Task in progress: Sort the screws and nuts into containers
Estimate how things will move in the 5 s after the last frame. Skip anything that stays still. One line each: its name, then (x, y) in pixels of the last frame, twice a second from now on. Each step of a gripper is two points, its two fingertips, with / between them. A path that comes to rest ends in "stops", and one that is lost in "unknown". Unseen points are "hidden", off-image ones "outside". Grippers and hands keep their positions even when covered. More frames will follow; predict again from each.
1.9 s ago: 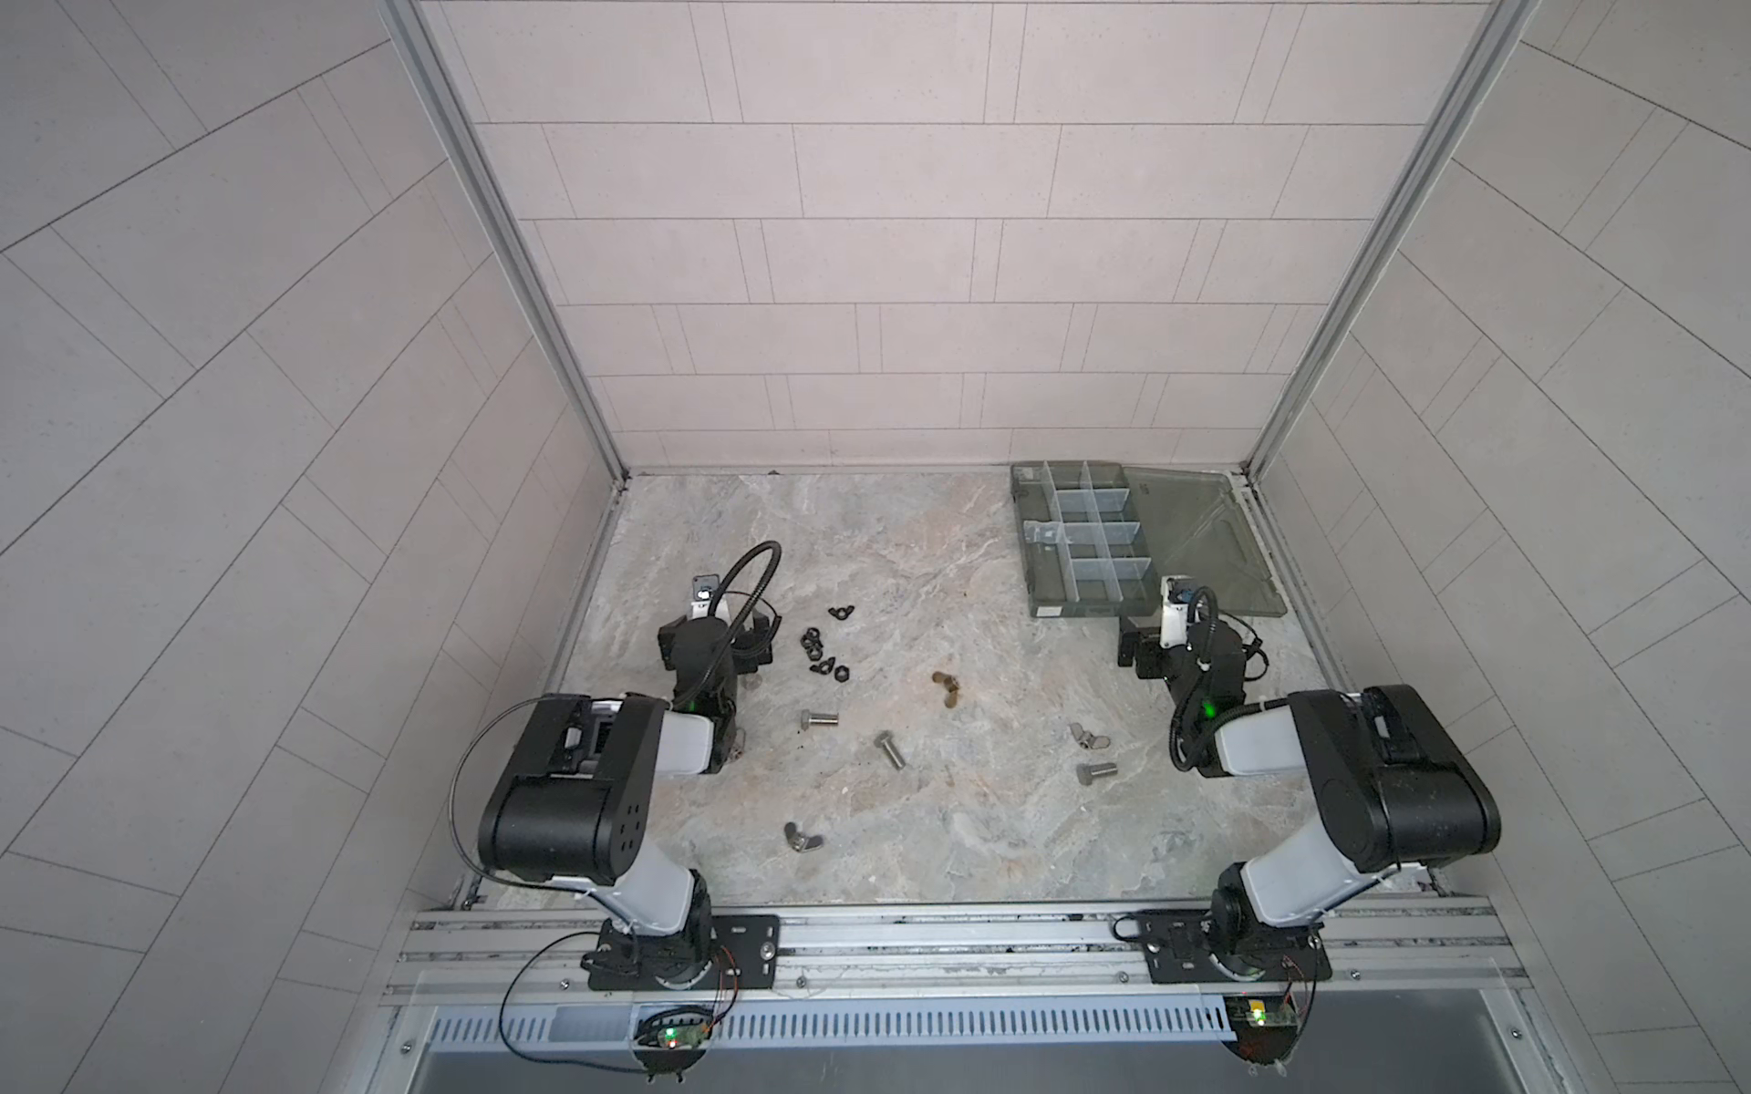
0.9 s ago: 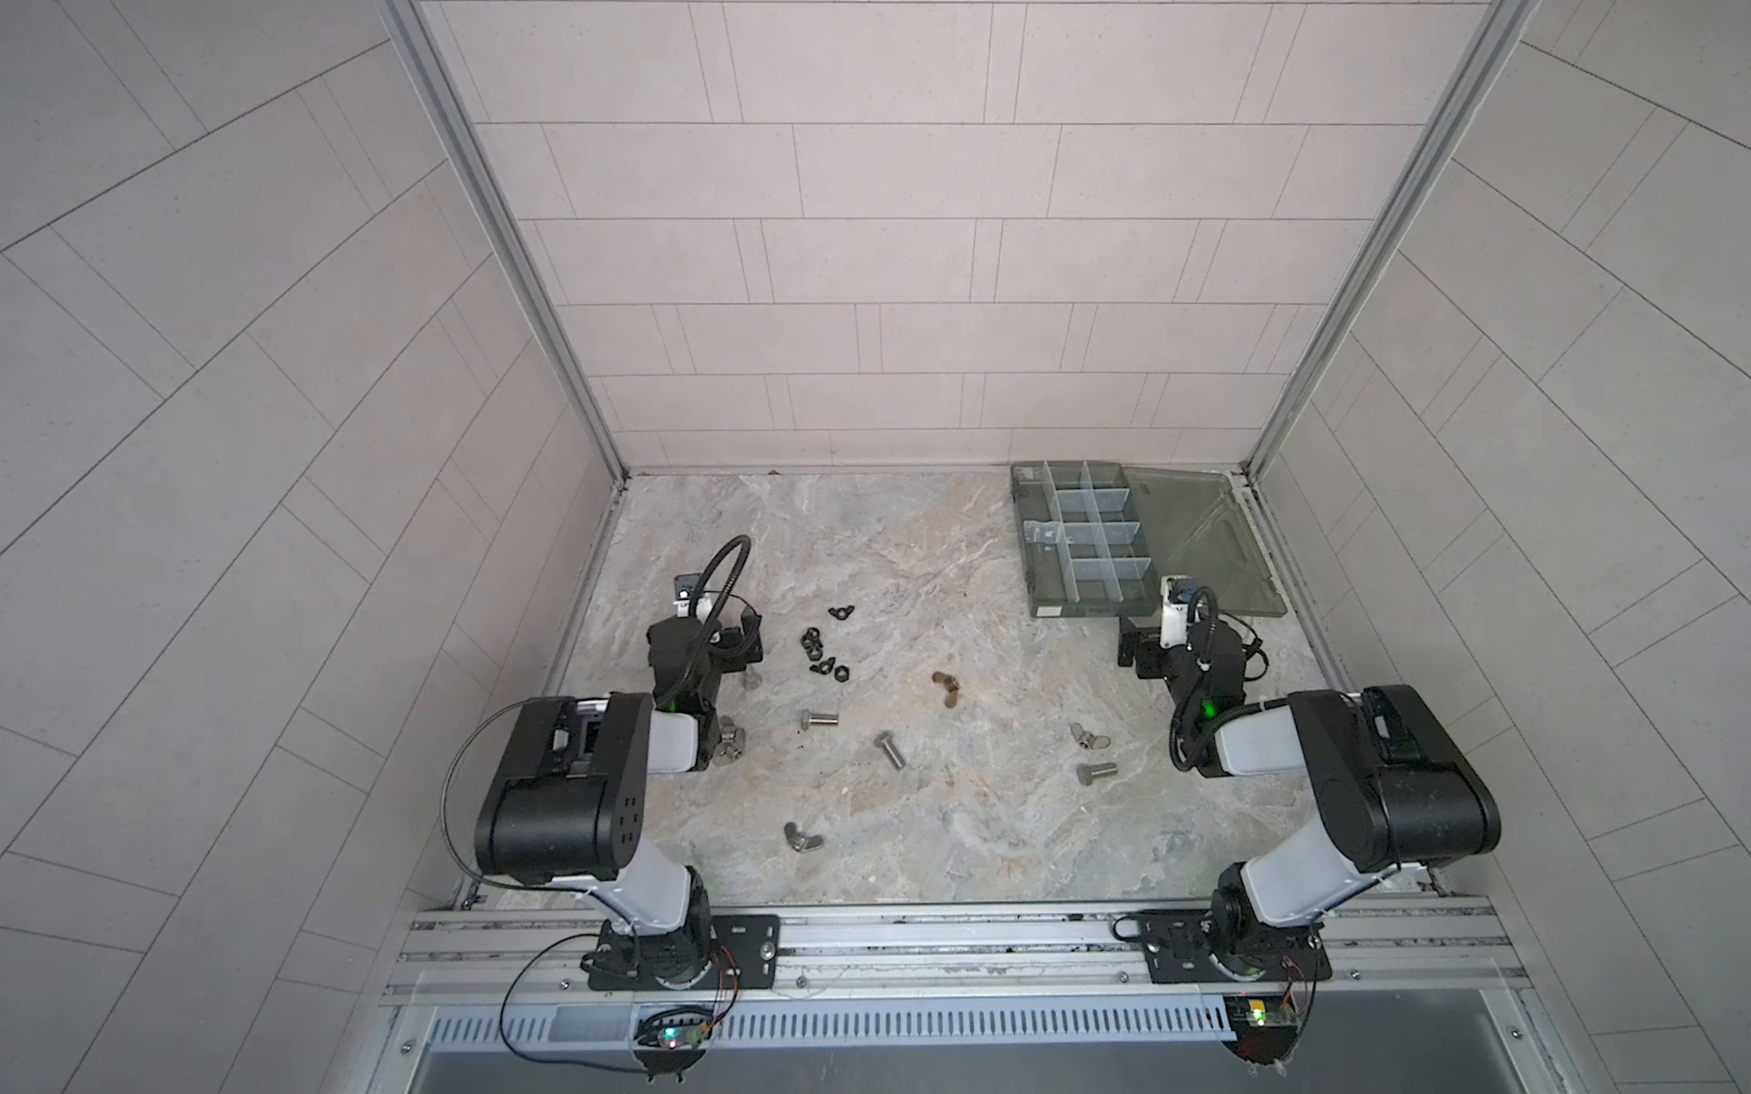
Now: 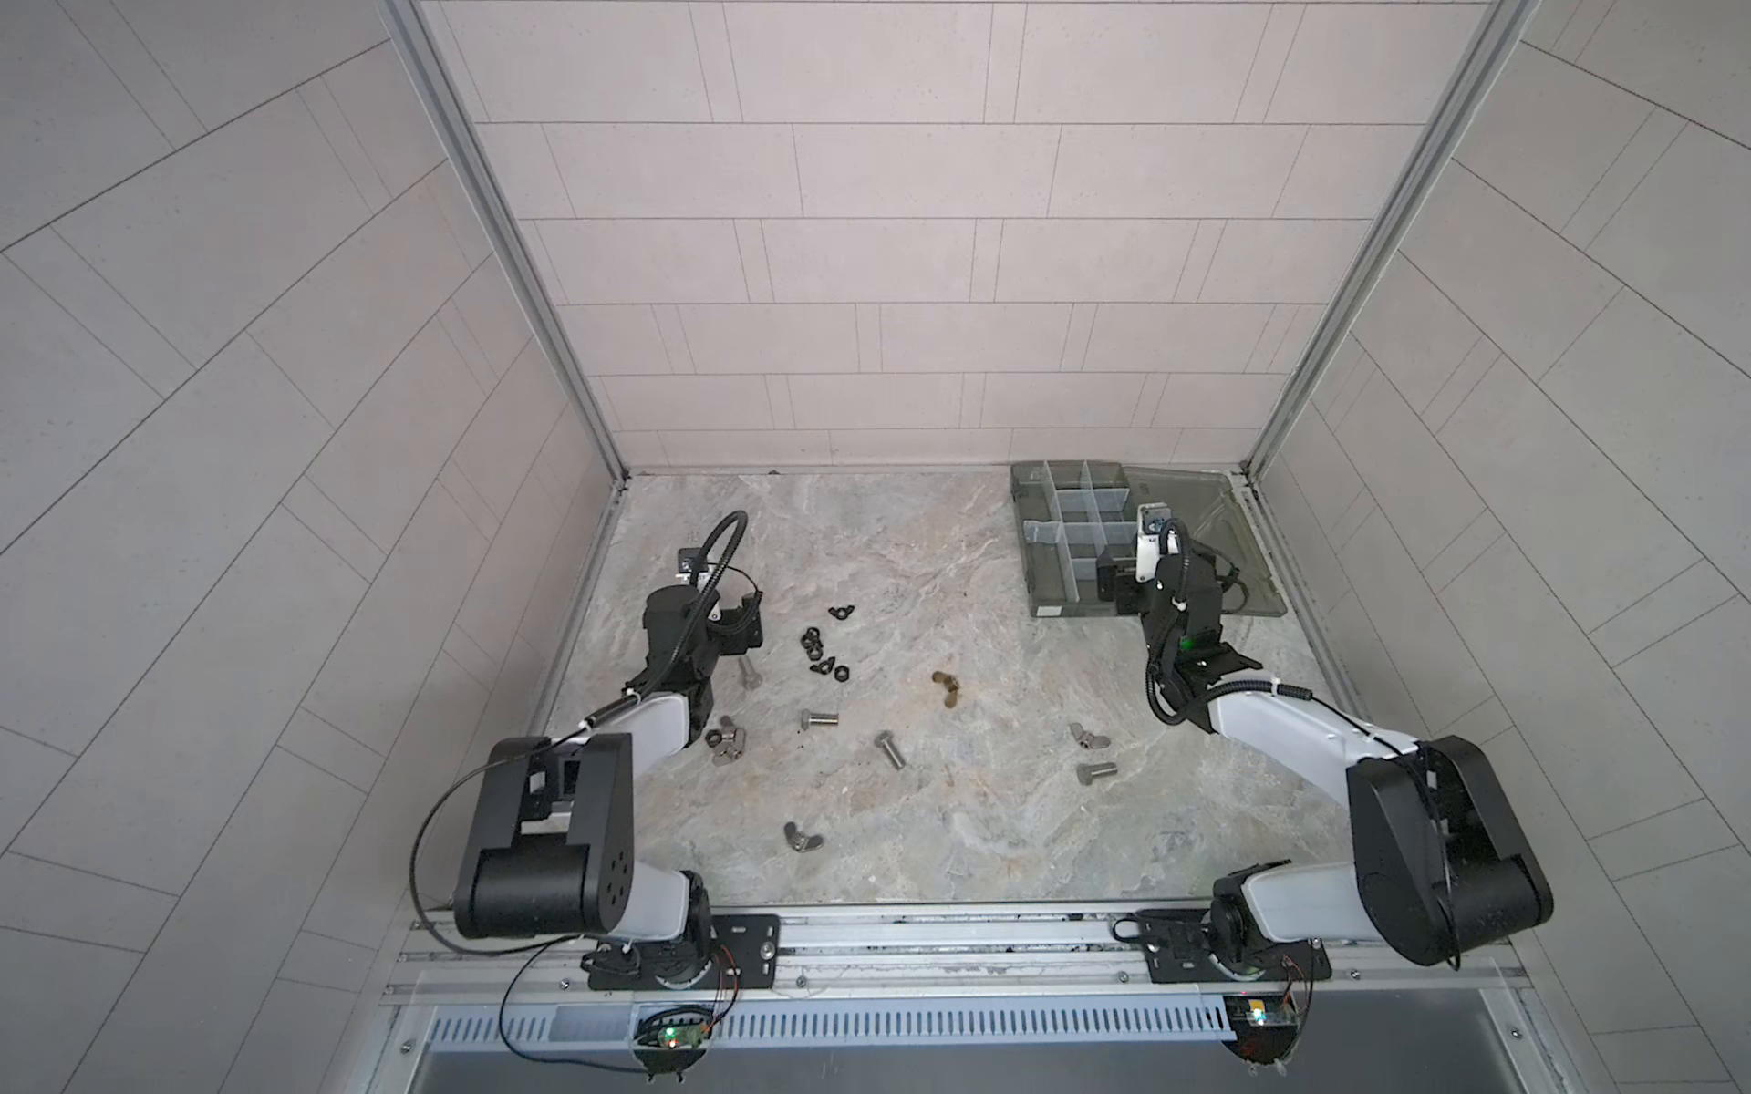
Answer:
grey compartment box with open lid: (1138, 542) (1138, 542) (1138, 542) (1138, 542) (1138, 542) (1138, 542) (1126, 550) (1086, 572) stops
left gripper: (659, 643)/(752, 637) (720, 597)/(811, 589) (777, 547)/(859, 542) (790, 592)/(867, 587) (802, 637)/(875, 633) (812, 675)/(880, 672) (807, 688)/(872, 685) (798, 709)/(858, 706) (815, 730)/(874, 730) (868, 771)/(919, 785) (869, 781)/(918, 796)
right gripper: (1103, 591)/(1193, 599) (1074, 547)/(1156, 556) (1097, 577)/(1163, 585) (1084, 579)/(1140, 586) (1072, 581)/(1118, 587) (1060, 584)/(1097, 590) (1042, 597)/(1072, 602) (1002, 621)/(1035, 624) (1037, 631)/(1076, 635) (1080, 720)/(1096, 749) (1080, 751)/(1091, 782)

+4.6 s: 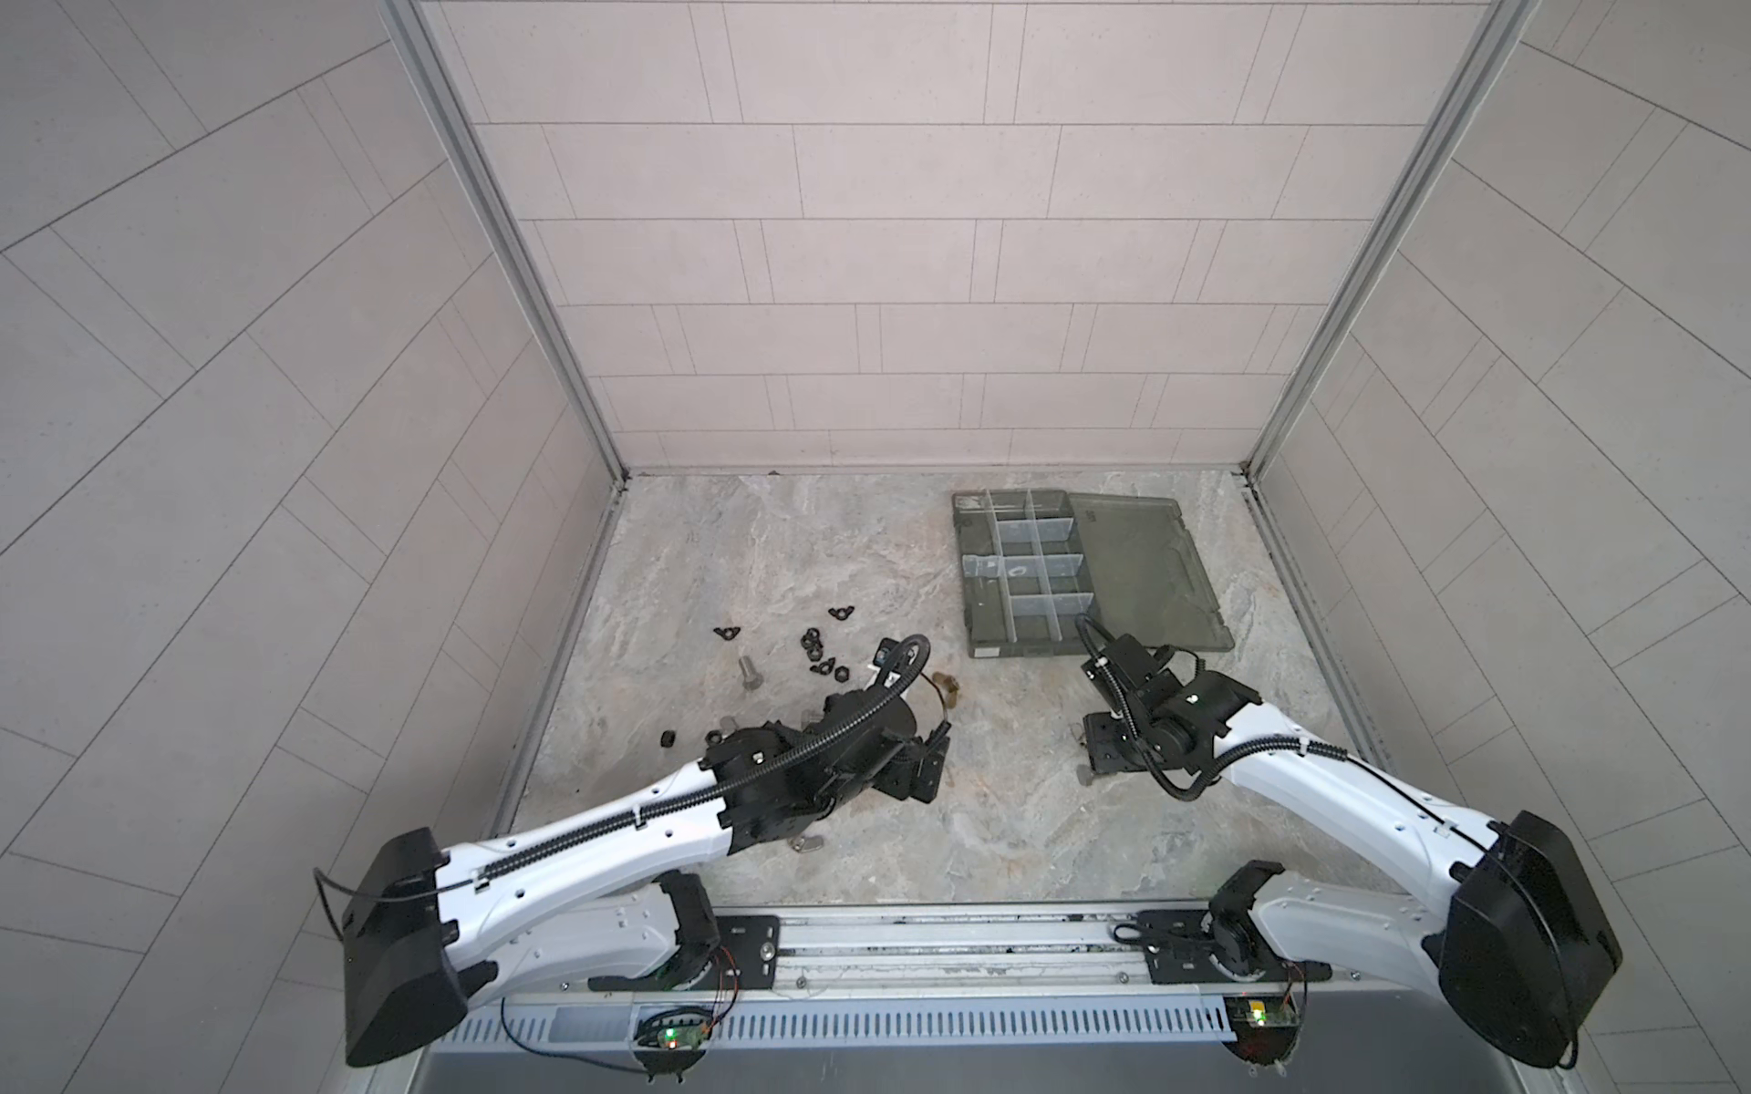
left gripper: (878, 779)/(928, 796) (867, 782)/(916, 796) (865, 784)/(912, 798) (866, 785)/(913, 799) (869, 782)/(915, 796) (875, 771)/(921, 784) (879, 755)/(926, 769) (869, 729)/(918, 743) (866, 722)/(914, 734) (854, 727)/(901, 737) (792, 758)/(843, 762)
right gripper: (1089, 738)/(1100, 771) (1078, 754)/(1088, 785) (1075, 761)/(1084, 790) (1075, 767)/(1084, 789) (1072, 762)/(1080, 780) (1063, 700)/(1072, 718) (1059, 631)/(1067, 647) (1067, 613)/(1075, 629) (1063, 609)/(1072, 628) (1046, 613)/(1059, 637) (974, 671)/(993, 701)

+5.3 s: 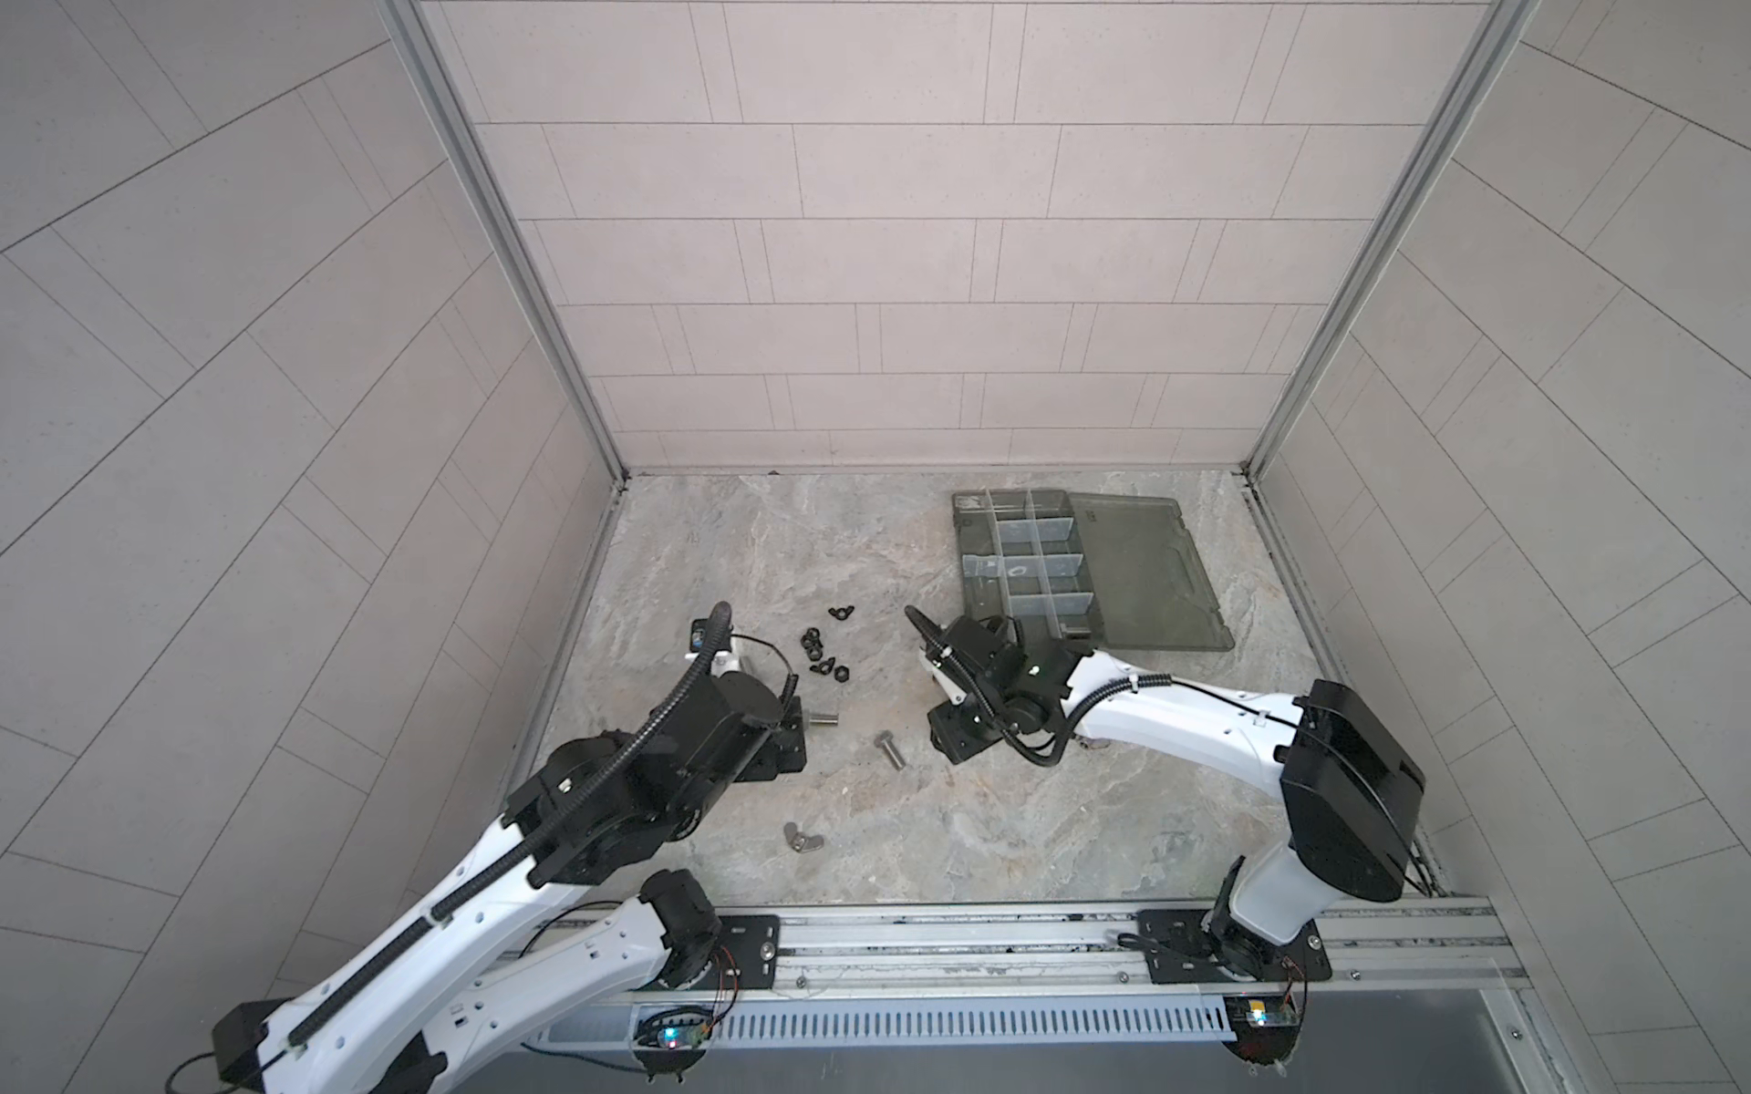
silver bolt: (889, 749) hidden hidden hidden hidden hidden hidden hidden hidden hidden (1067, 629)
left gripper: (744, 771)/(799, 769) (706, 785)/(766, 777) (710, 785)/(770, 777) (728, 773)/(787, 767) (791, 737)/(847, 736) (843, 699)/(898, 699) (857, 673)/(912, 673) (837, 696)/(892, 698) (803, 746)/(853, 741) (798, 775)/(842, 760) (808, 762)/(850, 746)
right gripper: (933, 730)/(955, 760) (884, 747)/(906, 774) (875, 748)/(895, 769) (903, 718)/(919, 737) (985, 647)/(1000, 666) (1043, 613)/(1056, 632) (1062, 610)/(1073, 627) (1054, 611)/(1068, 634) (1022, 626)/(1046, 653) (1019, 714)/(1061, 753) (1026, 723)/(1069, 767)

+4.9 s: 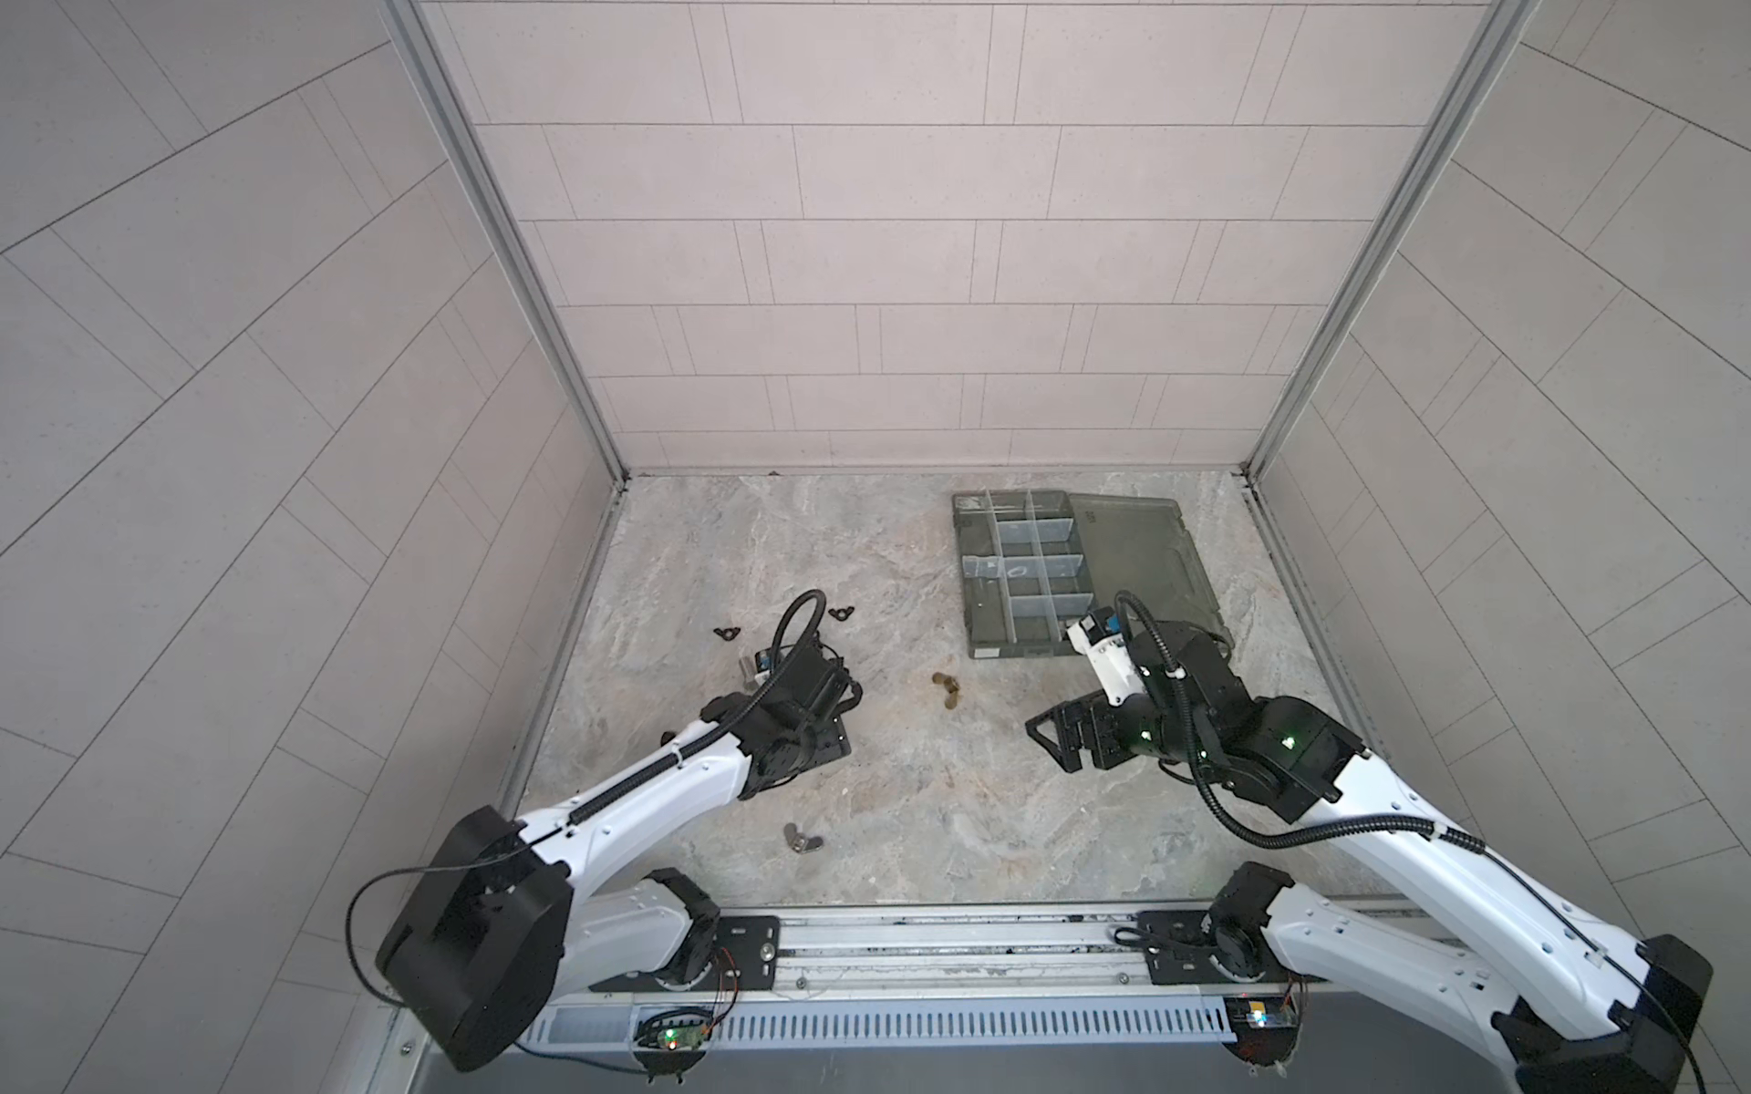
left gripper: (807, 766)/(848, 749) (814, 749)/(858, 730) (813, 732)/(853, 713) (813, 722)/(848, 706) (819, 722)/(849, 706) (825, 721)/(858, 706) (832, 719)/(867, 706) (830, 727)/(863, 715) (834, 729)/(865, 718) stops

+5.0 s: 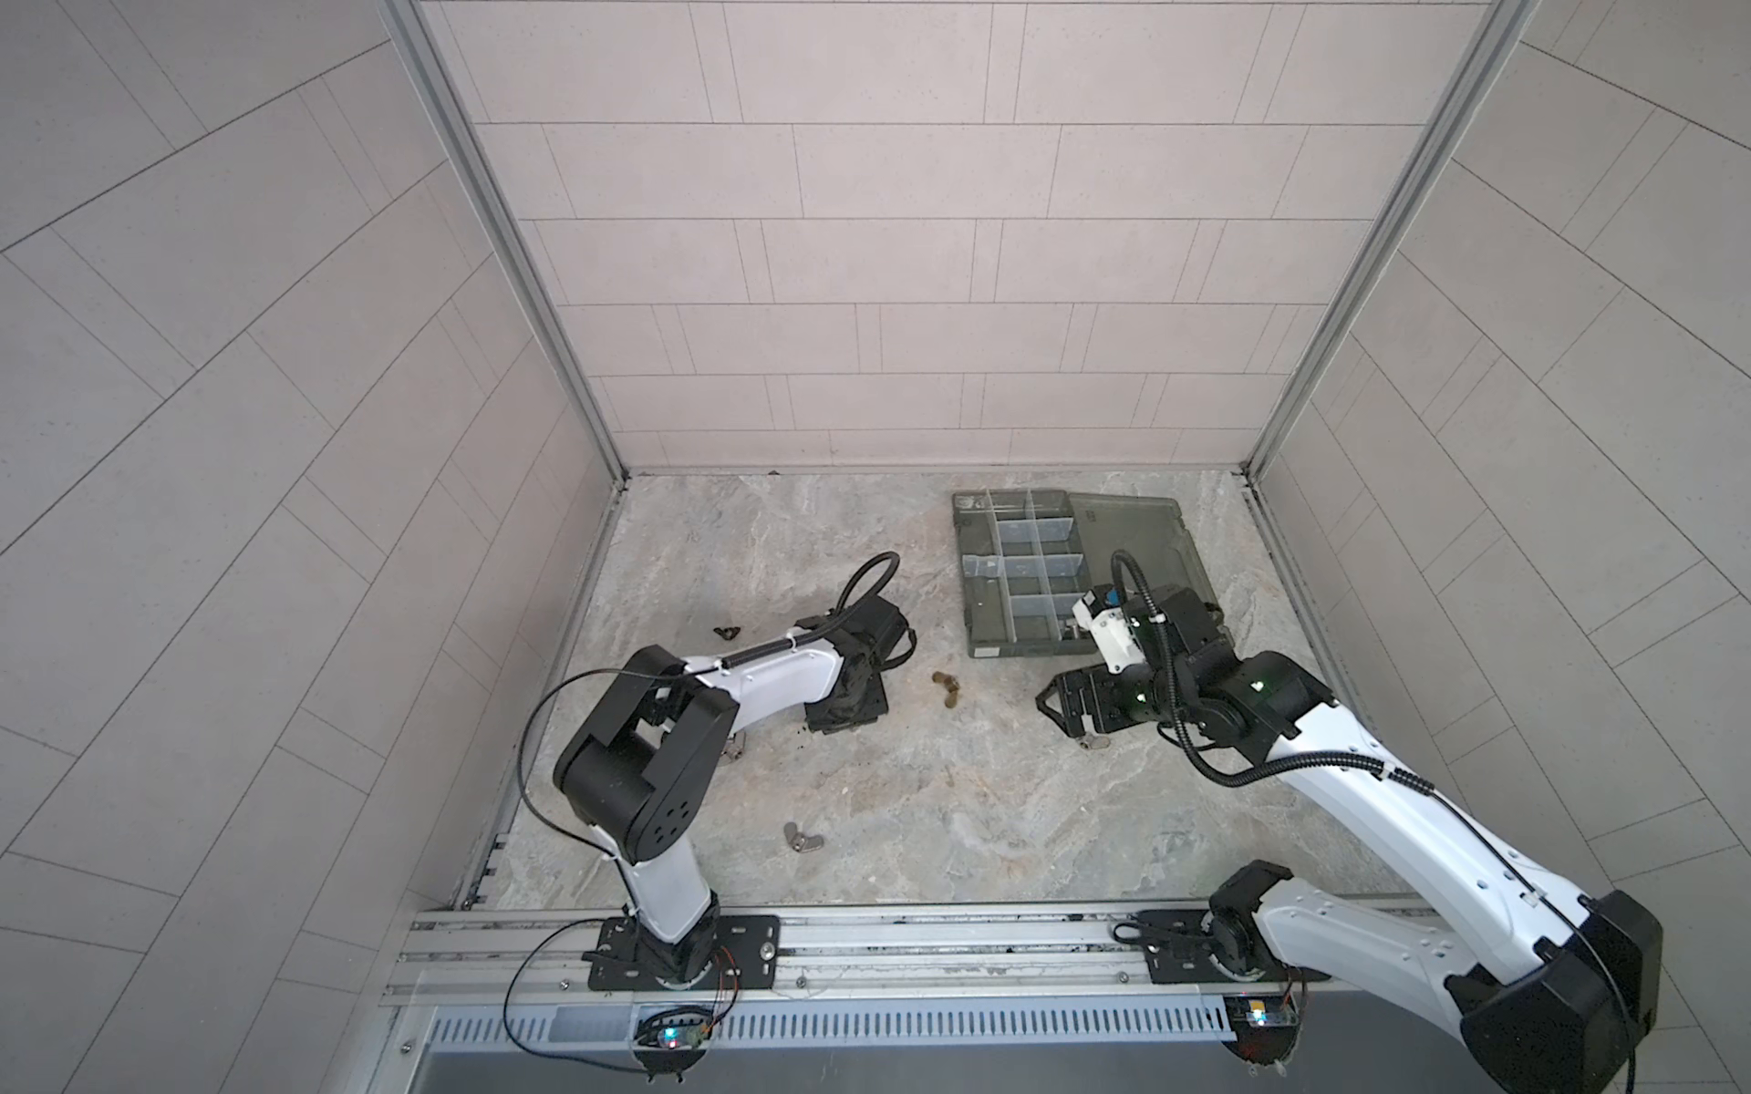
left gripper: (845, 722)/(870, 717) (851, 717)/(875, 711) (899, 650)/(923, 645) (977, 615)/(1001, 613) (1031, 620)/(1056, 617) (1048, 629)/(1072, 626) (1042, 624)/(1075, 618) (1007, 624)/(1045, 618) (839, 665)/(883, 645) (733, 689)/(780, 662) (733, 686)/(778, 660)
right gripper: (1037, 700)/(1072, 736) (1034, 697)/(1072, 733) (1055, 681)/(1091, 722) (1081, 670)/(1113, 714) (1099, 668)/(1132, 716) (1111, 673)/(1144, 722) (1116, 673)/(1149, 722) (1105, 667)/(1138, 717) (1054, 671)/(1083, 711) (1020, 664)/(1051, 700) (1019, 662)/(1049, 697)

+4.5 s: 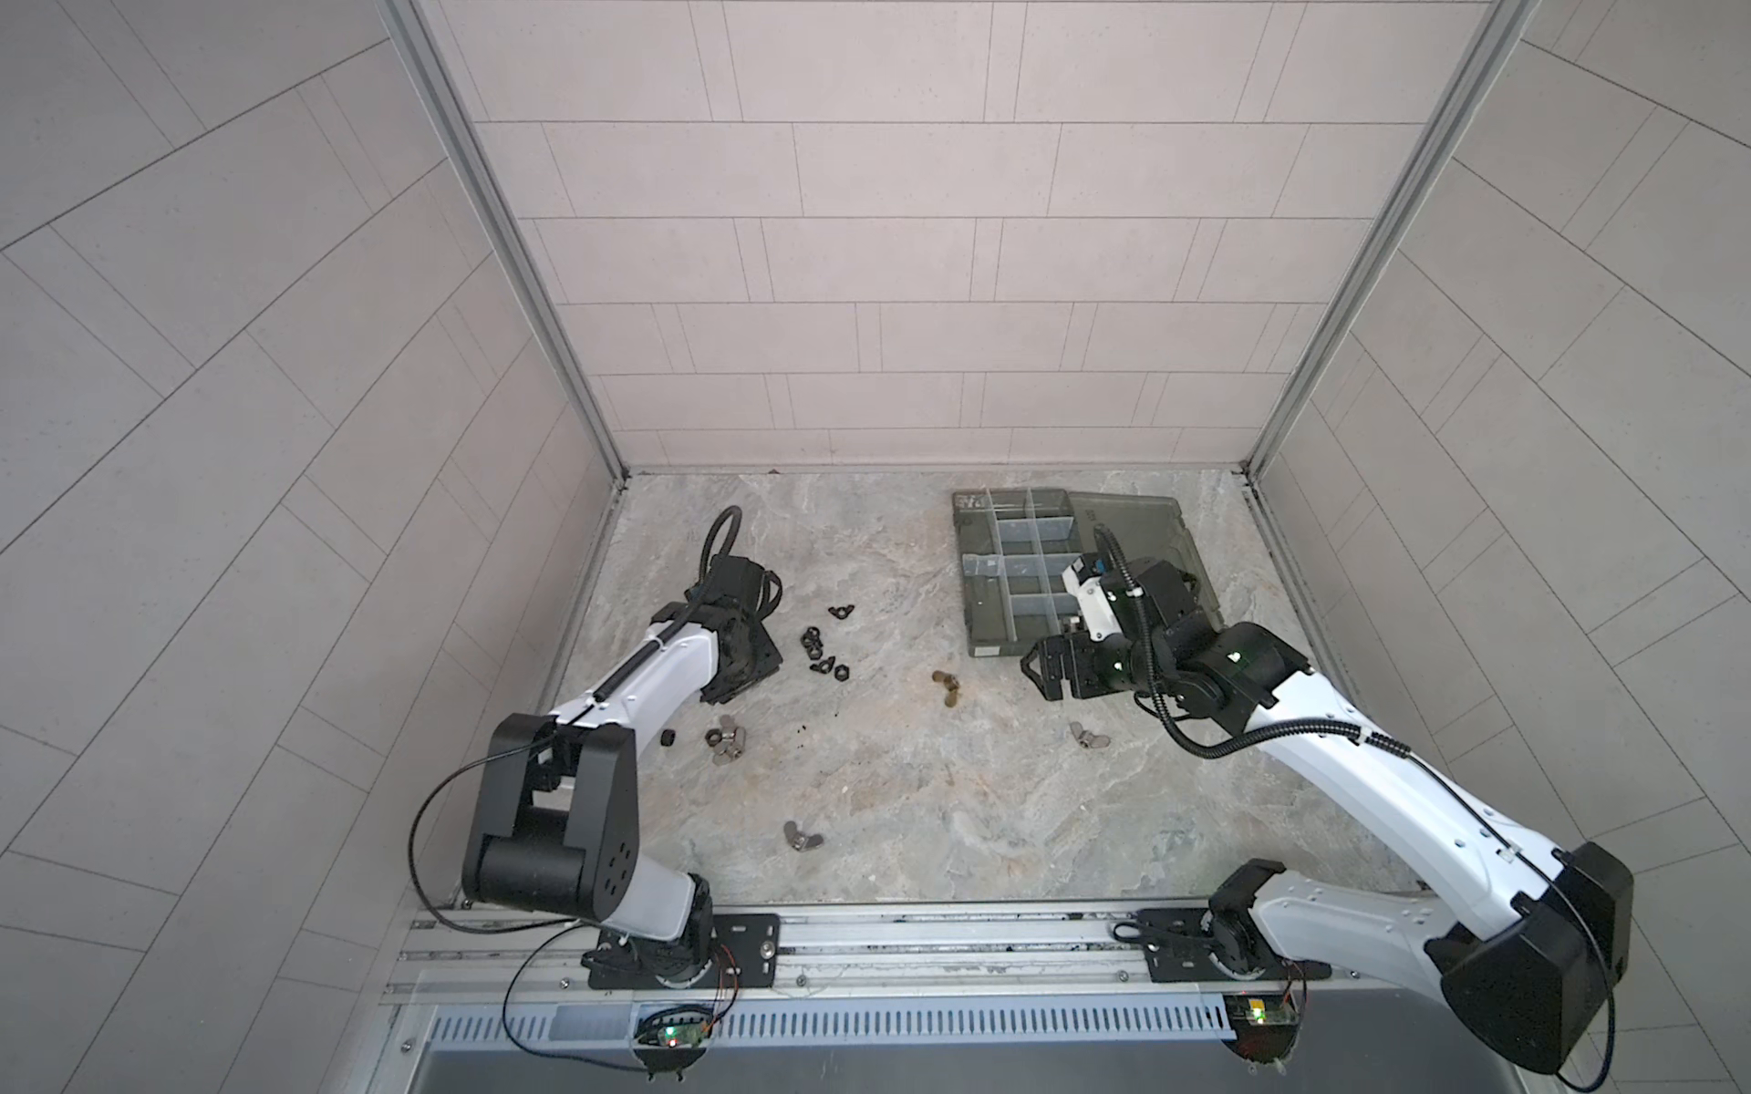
left gripper: (733, 689)/(780, 662) (733, 686)/(778, 660) (733, 683)/(776, 658) (734, 679)/(773, 656) (735, 673)/(770, 654) (735, 669)/(764, 654) (739, 665)/(767, 651) (752, 665)/(779, 651) (824, 616)/(851, 608) (926, 608)/(951, 603) (1010, 613)/(1035, 611)
right gripper: (1020, 665)/(1051, 700) (1020, 663)/(1050, 697) (1019, 661)/(1048, 694) (1019, 658)/(1049, 690) (1022, 653)/(1052, 686) (1025, 651)/(1055, 684) (1028, 651)/(1058, 684) (1034, 651)/(1064, 686) (1044, 656)/(1077, 692) (1082, 656)/(1109, 691) (1109, 668)/(1134, 707)

